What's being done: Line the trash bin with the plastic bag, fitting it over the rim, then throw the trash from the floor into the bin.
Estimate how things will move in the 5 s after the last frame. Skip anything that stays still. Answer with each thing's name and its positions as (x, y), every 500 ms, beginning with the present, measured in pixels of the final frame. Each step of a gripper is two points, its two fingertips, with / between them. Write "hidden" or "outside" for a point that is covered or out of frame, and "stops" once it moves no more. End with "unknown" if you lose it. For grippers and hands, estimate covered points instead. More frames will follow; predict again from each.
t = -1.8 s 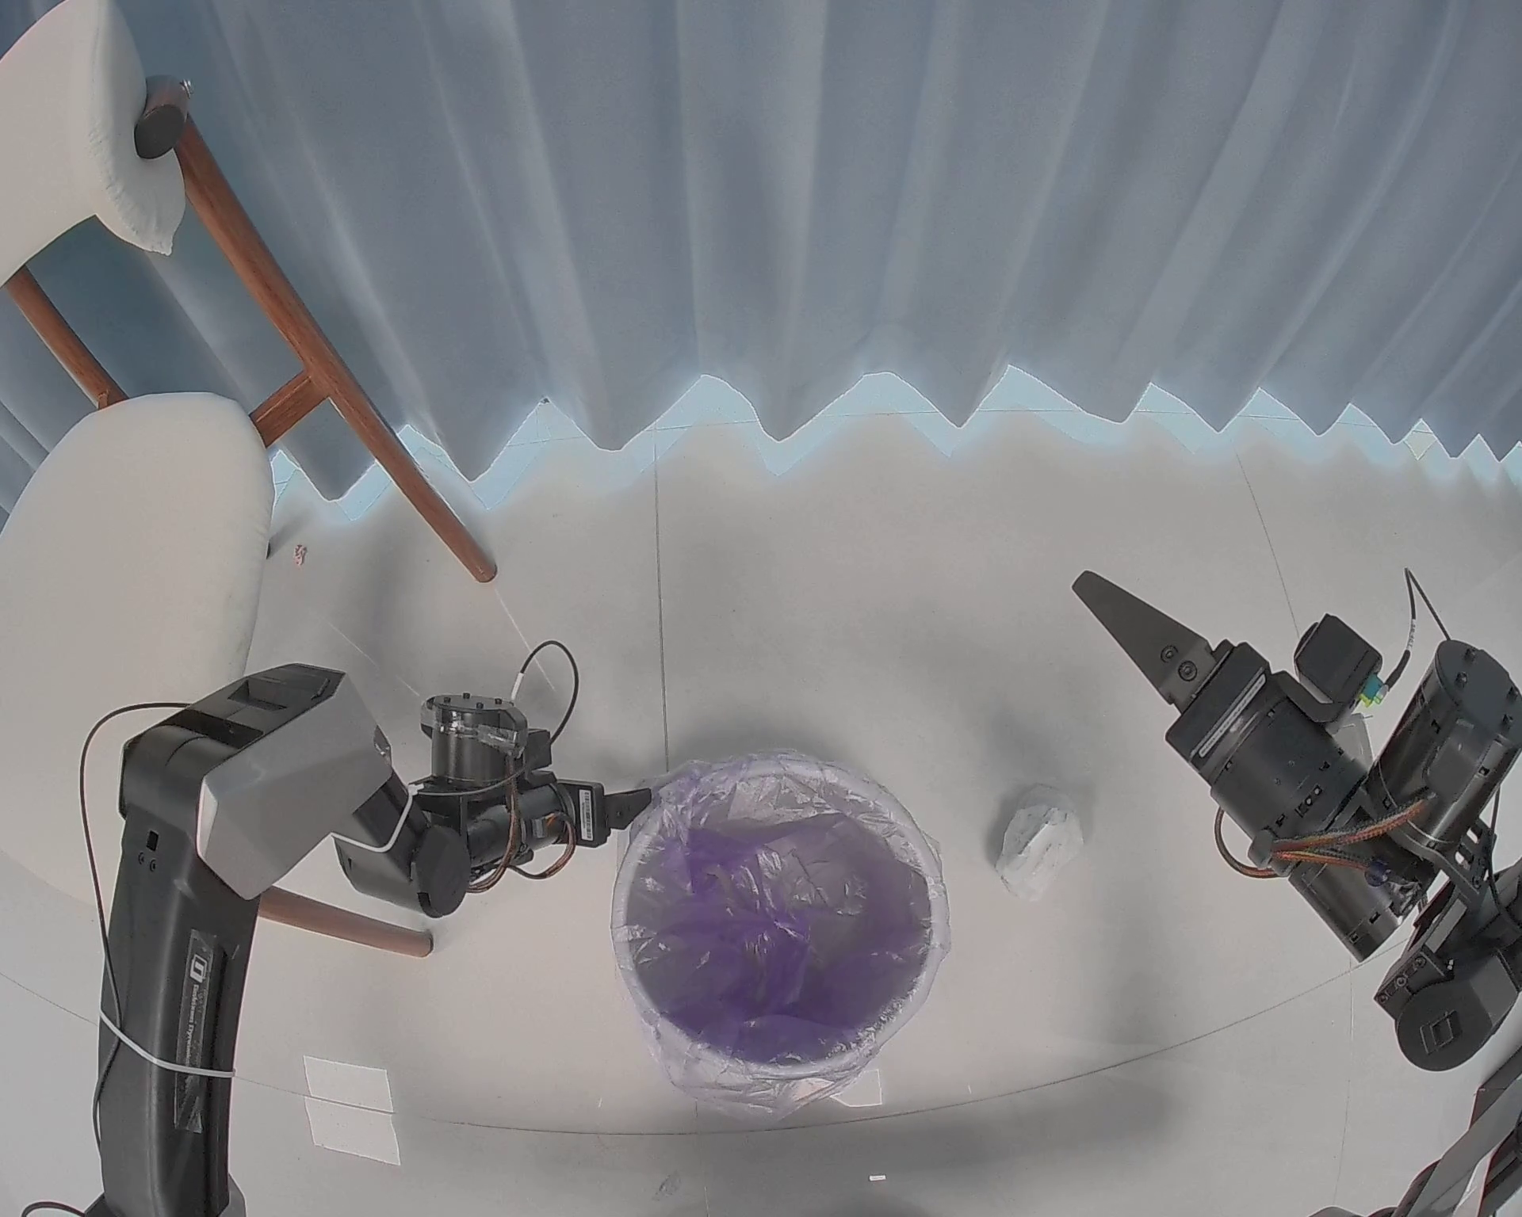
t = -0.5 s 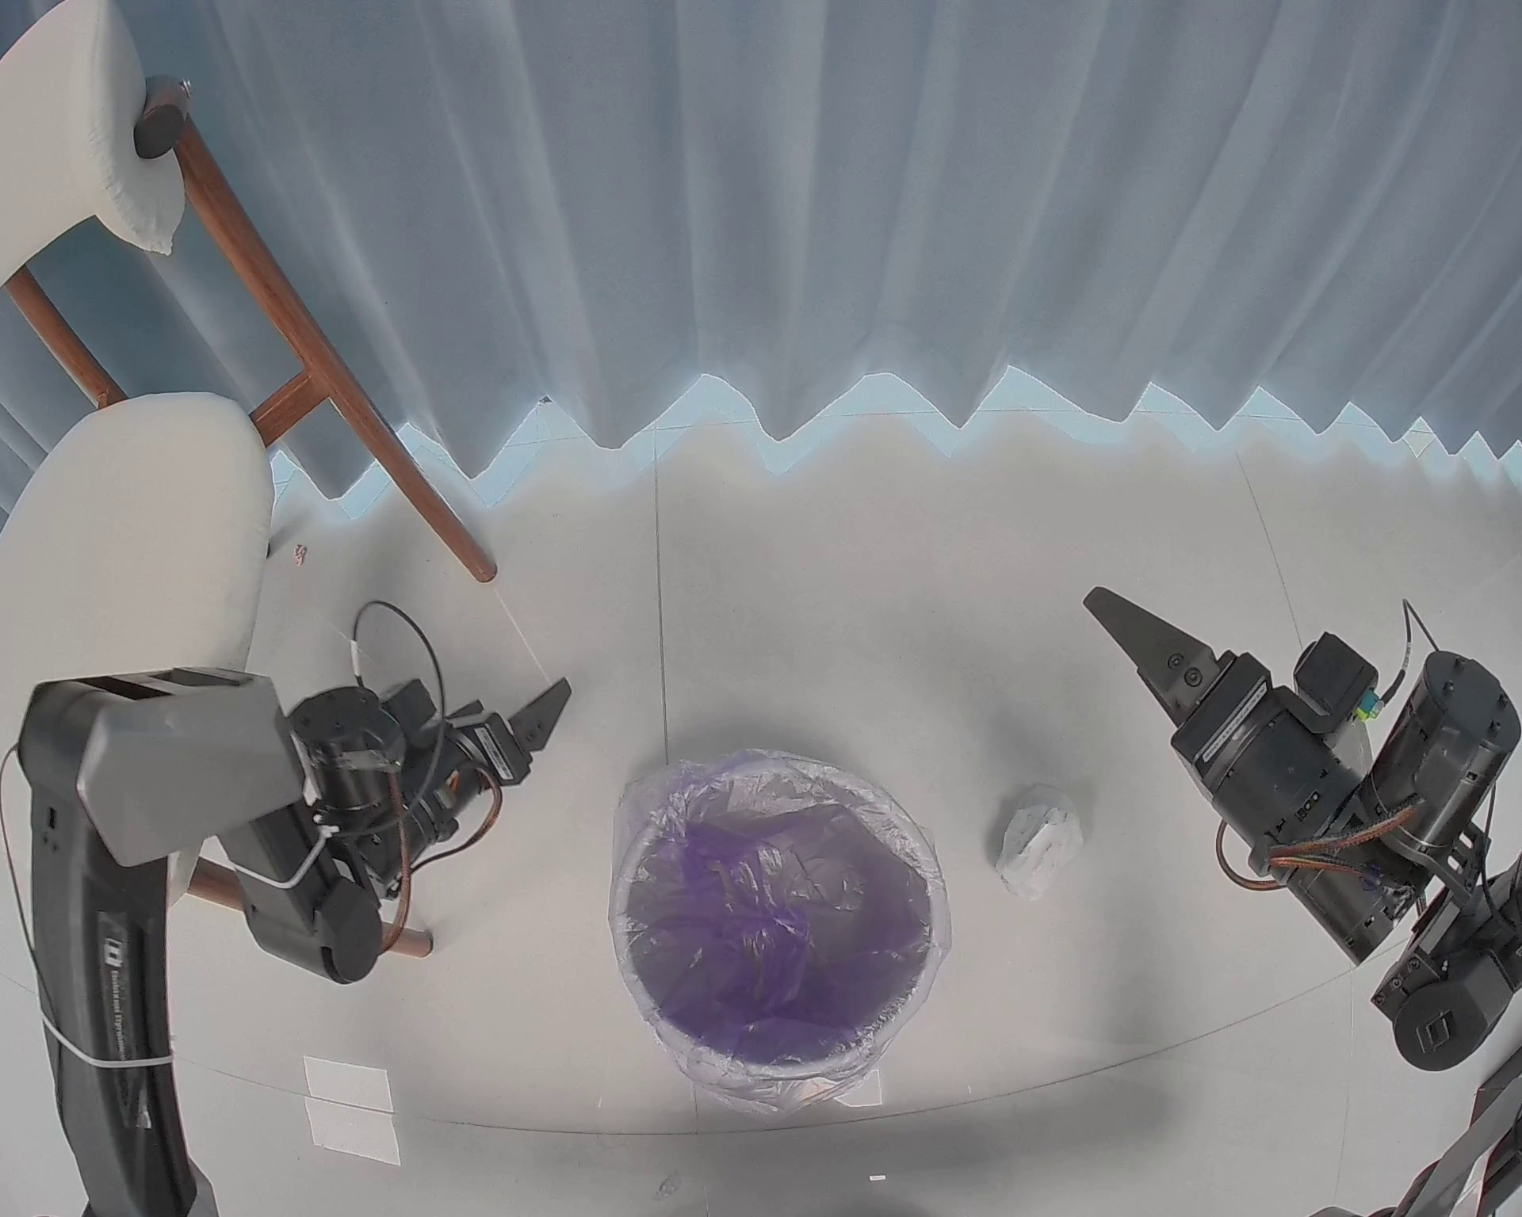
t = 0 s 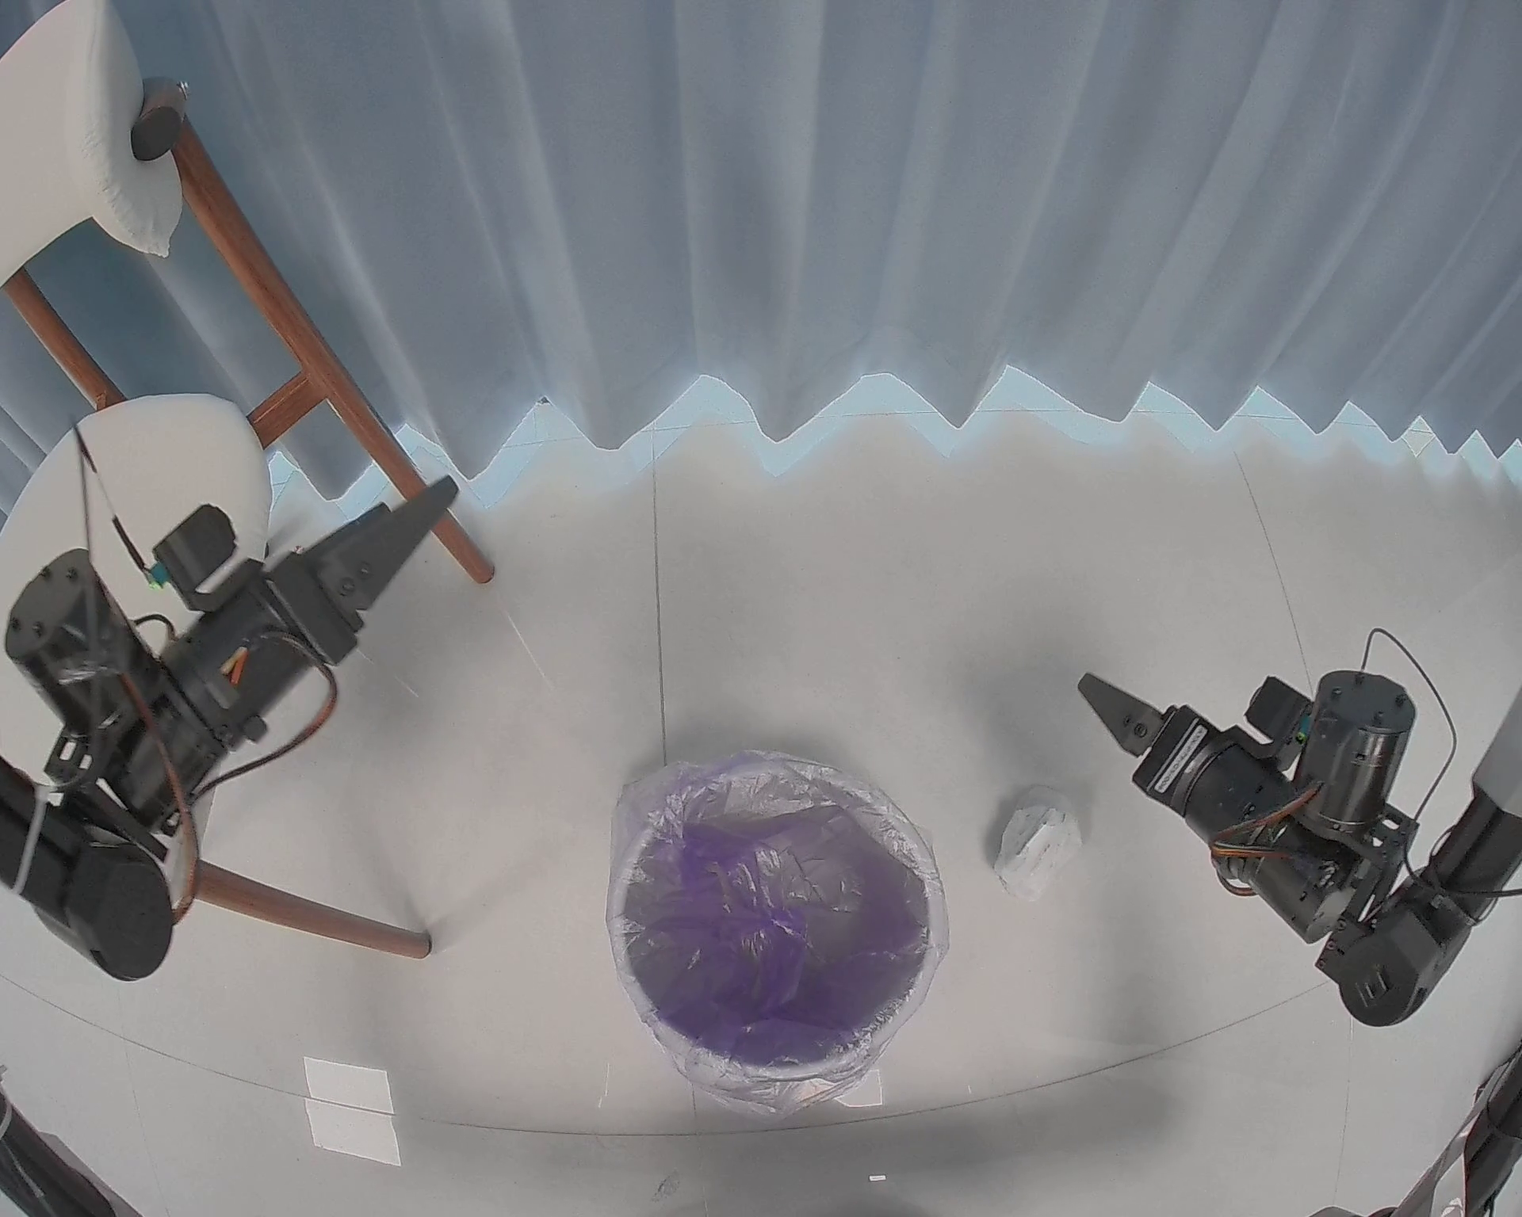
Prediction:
crumpled white plastic trash: (1037, 844) (987, 849) (894, 858) (849, 868) (849, 868) hidden hidden hidden (868, 856) (795, 750) (690, 735)
purple plastic bag: (778, 929) (709, 932) (587, 934) (530, 944) (530, 944) (530, 944) (530, 944) (530, 944) (530, 944) (525, 945) (552, 950)
robot's left gripper: (383, 509)/(445, 489) (180, 410)/(172, 373) (129, 390)/(114, 355) (141, 408)/(133, 374) (159, 433)/(154, 407) (178, 452)/(182, 437) (191, 463)/(197, 453) (197, 471)/(205, 465) (203, 476)/(210, 472) (217, 493)/(223, 493) (233, 509)/(244, 500)
robot's right gripper: (1088, 689)/(1163, 736) (1033, 792)/(1124, 811) (985, 805)/(1076, 816) (916, 825)/(1008, 830) (840, 846)/(935, 845) (785, 856)/(881, 859) (784, 862)/(875, 872) (830, 871)/(836, 871) (861, 874)/(868, 874) (872, 759)/(879, 761) (760, 757)/(768, 761)

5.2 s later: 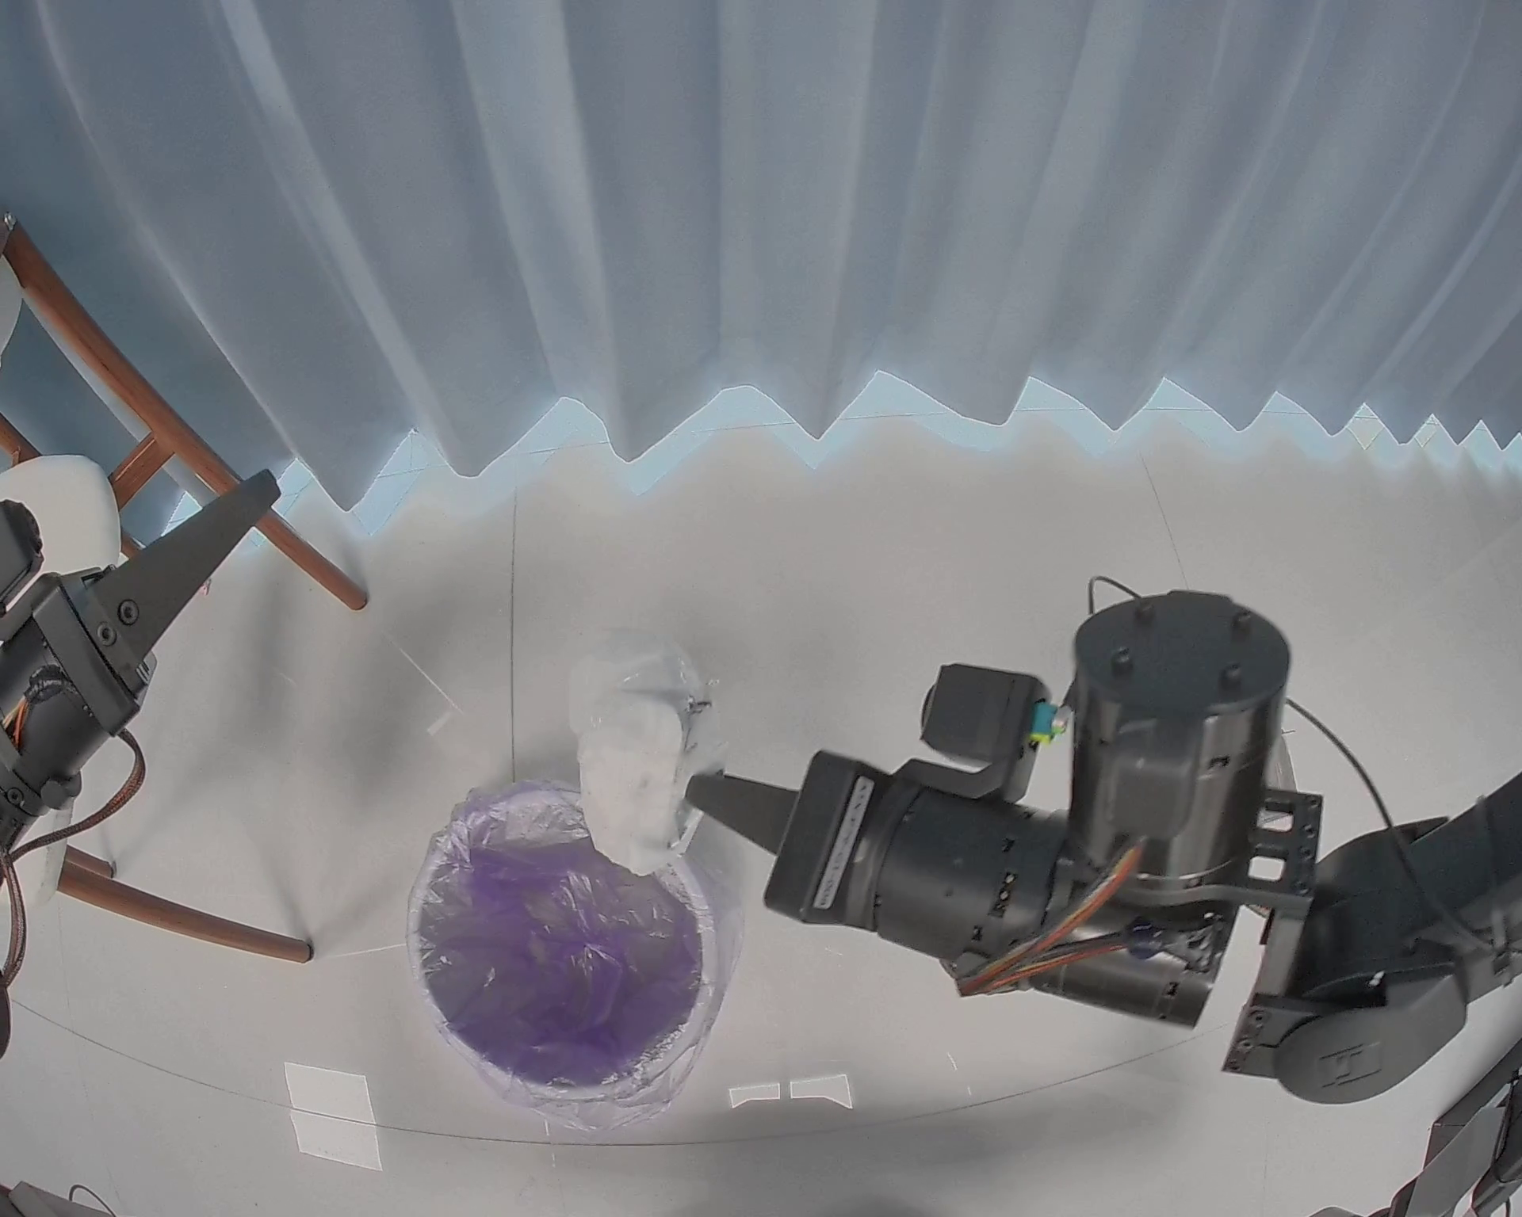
crumpled white plastic trash: (640, 753) (662, 833) (683, 912) (703, 934) (717, 933) stops
purple plastic bag: (571, 953) (624, 962) (678, 971) (705, 975) stops
robot's left gripper: (251, 503)/(265, 488) (258, 466)/(270, 444) (261, 471)/(274, 451) (261, 471)/(273, 452) (261, 474)/(274, 455) (263, 479)/(278, 466) (198, 512)/(225, 542) (30, 732)/(51, 828) (126, 1010)/(249, 1139) (48, 1018)/(149, 1045) (70, 1021)/(181, 1069)
robot's right gripper: (700, 798)/(709, 801) (658, 979)/(667, 979) (715, 981)/(722, 982) (718, 951)/(725, 952) (661, 918)/(773, 930) (800, 717)/(927, 752) (1287, 671)/(1374, 673) (1464, 784)/outside (1443, 981)/(1515, 948) (1428, 1016)/(1501, 960) (1438, 1011)/(1516, 966)

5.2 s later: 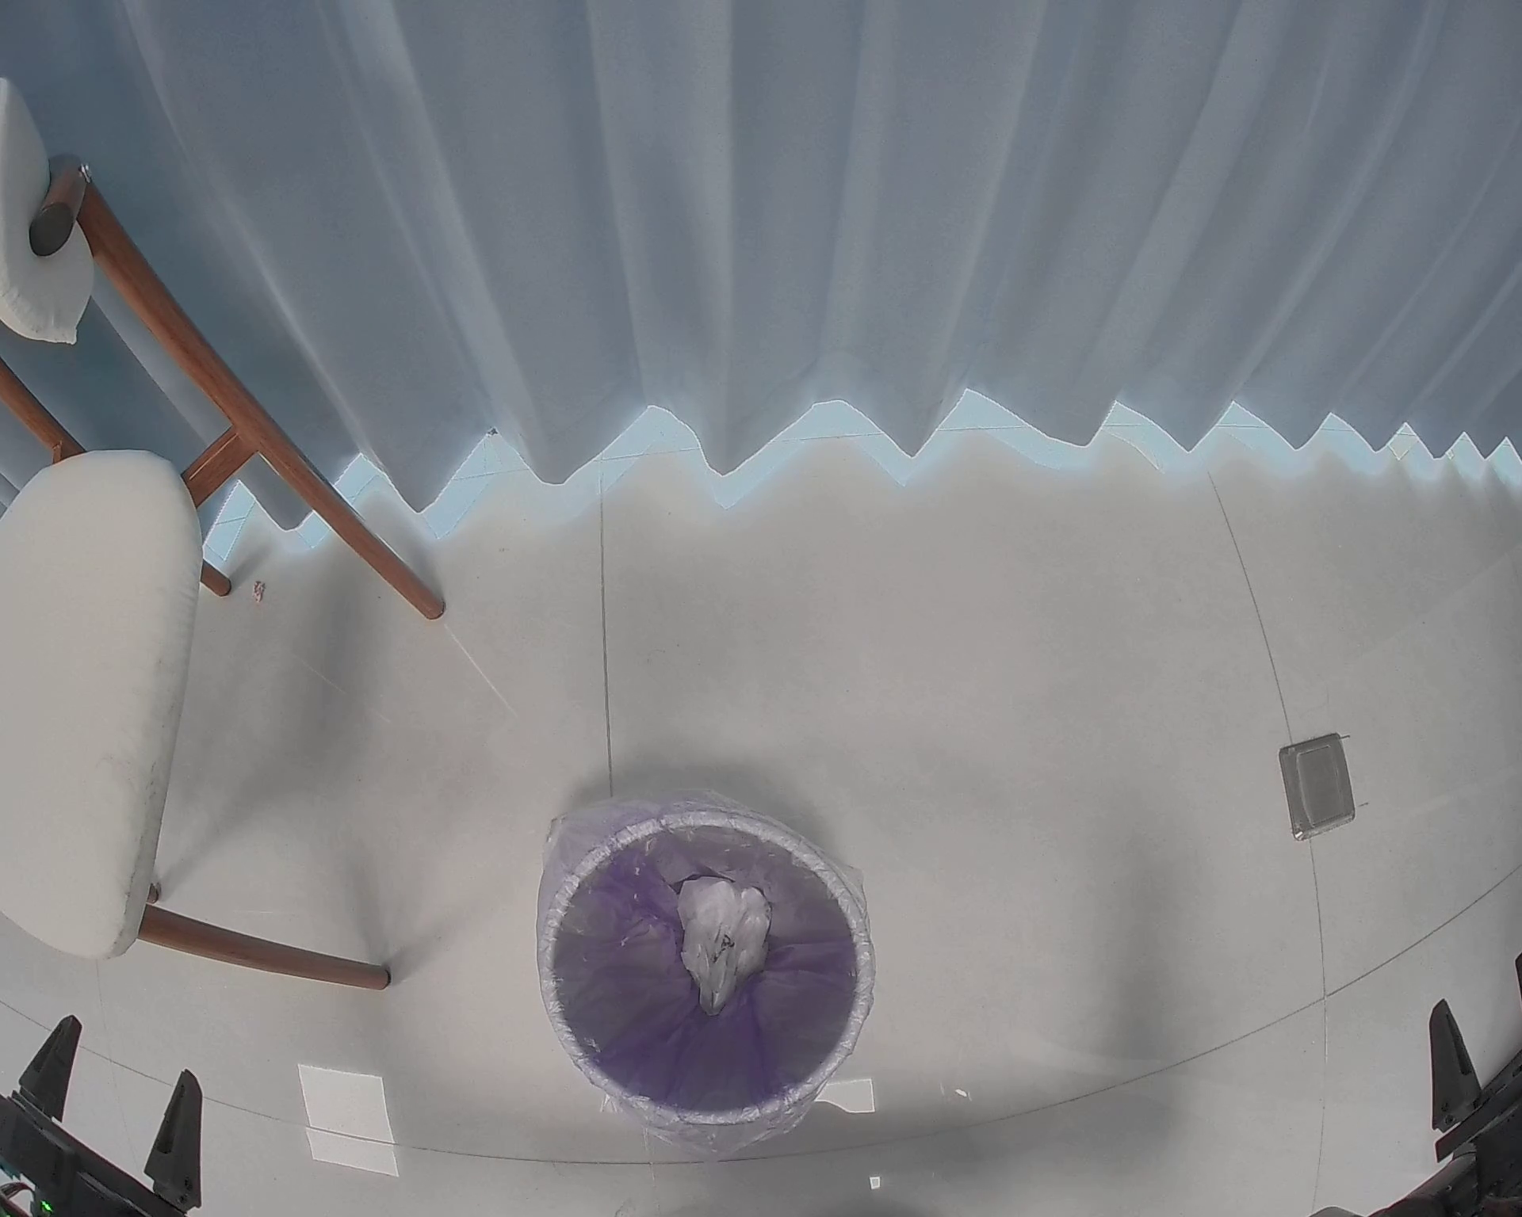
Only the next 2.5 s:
crumpled white plastic trash: (723, 939) (723, 939) (725, 979) (744, 981) (757, 958) (763, 934)
purple plastic bag: (704, 975) (704, 975) (709, 1010) (732, 1012) (748, 991) (754, 970)

